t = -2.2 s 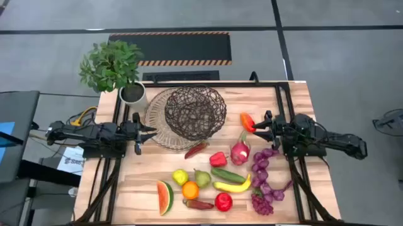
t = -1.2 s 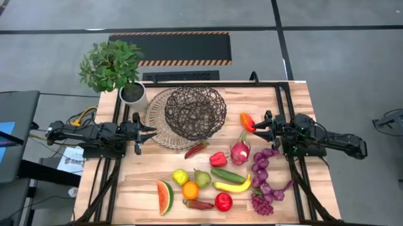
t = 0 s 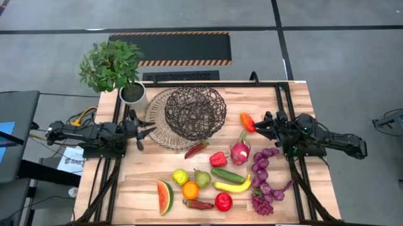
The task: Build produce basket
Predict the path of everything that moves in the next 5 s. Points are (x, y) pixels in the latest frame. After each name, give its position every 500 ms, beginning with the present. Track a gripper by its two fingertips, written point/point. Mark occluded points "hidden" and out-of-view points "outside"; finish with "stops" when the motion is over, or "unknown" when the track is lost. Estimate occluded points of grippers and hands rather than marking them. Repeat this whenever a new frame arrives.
orange-red pepper: (248, 122) (248, 122) (248, 122) (248, 122) (248, 122) (248, 122) (249, 121) (235, 113) (212, 102) (206, 108) (207, 107)
robot's left gripper: (156, 124)/(157, 127) (154, 120)/(155, 123) (154, 118)/(155, 125) (151, 112)/(152, 124) (156, 115)/(159, 127) (157, 116)/(161, 127) (157, 116)/(161, 127) (155, 113)/(160, 124) stops
robot's right gripper: (255, 129)/(253, 124) (256, 118)/(255, 115) (256, 116)/(256, 111) (251, 110)/(256, 102) (247, 121)/(256, 114) (243, 126)/(252, 119) (245, 124)/(251, 120) (234, 107)/(241, 102) (209, 107)/(215, 101) (203, 111)/(209, 105) (202, 112)/(210, 103)

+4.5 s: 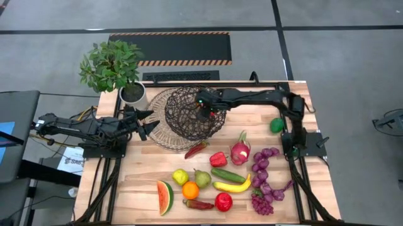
pink dragon fruit: (240, 151) (240, 151) (240, 151) (240, 150) (240, 150) (240, 150) (240, 150) (241, 135) (237, 117) (212, 105) (193, 105)
robot's right gripper: (203, 111)/(209, 105) (202, 112)/(210, 103) (217, 113)/(225, 102) (235, 148)/(245, 138) (235, 149)/(246, 143) (234, 151)/(243, 146) (236, 150)/(241, 148) (241, 139)/(244, 138) (238, 116)/(241, 114) (209, 104)/(211, 101) (192, 108)/(194, 105)

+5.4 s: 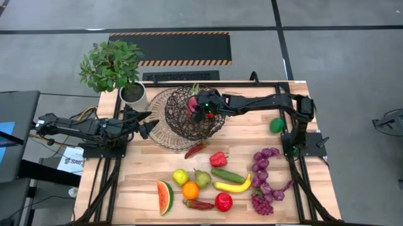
pink dragon fruit: (195, 103) (183, 109) stops
green lime: (276, 126) (276, 126) (276, 126) (276, 126) (276, 126) (277, 126) (270, 125) (250, 120) (231, 114) (212, 109) (198, 106)
robot's right gripper: (193, 107)/(197, 102) (198, 99)/(206, 91) (253, 100)/(265, 95) (266, 118)/(278, 118) (271, 124)/(283, 124) (272, 127)/(281, 127) (264, 126)/(271, 126) (247, 121)/(254, 121) (227, 113)/(232, 111) (208, 110)/(214, 107) (196, 109)/(204, 105)

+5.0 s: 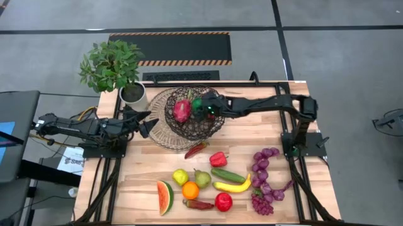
red bell pepper: (219, 159) (219, 159) (219, 159) (219, 159) (219, 159) (219, 159) (219, 160) (220, 160) (222, 159) (225, 157) (220, 143)
robot's right gripper: (196, 109)/(204, 105) (190, 104)/(200, 96) (205, 116)/(213, 106) (226, 156)/(233, 144) (216, 169)/(218, 155) (214, 170)/(215, 156) (213, 169)/(213, 156) (216, 169)/(216, 155) (220, 164)/(221, 153) (220, 162)/(221, 153) (215, 148)/(217, 137)

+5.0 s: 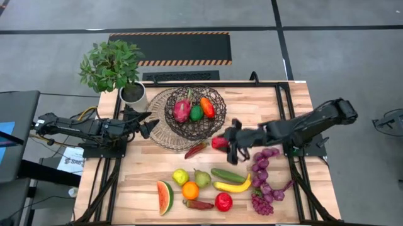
red bell pepper: (220, 143) (207, 116) (208, 118) (201, 127) stops
green cucumber: (228, 176) (228, 176) (228, 176) (228, 176) (228, 176) (230, 173) (230, 173) (229, 156) (208, 125) (197, 125) (186, 126)
robot's right gripper: (215, 148)/(217, 137) (202, 122)/(205, 112) (203, 121)/(207, 110) (206, 123)/(212, 108) (223, 168)/(228, 152) (223, 179)/(226, 164) (226, 171)/(227, 166) (221, 156)/(223, 149) (199, 126)/(201, 120) (180, 119)/(182, 112) (175, 123)/(178, 115)

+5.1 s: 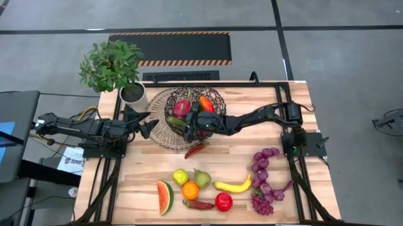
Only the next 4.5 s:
robot's right gripper: (176, 124)/(180, 115) (181, 119)/(185, 108) (212, 136)/(216, 124) (235, 162)/(241, 152) (249, 163)/(257, 154) (256, 166)/(264, 159) (262, 167)/(273, 163) (239, 178)/(245, 168) (238, 194)/(238, 181) (238, 193)/(239, 181)

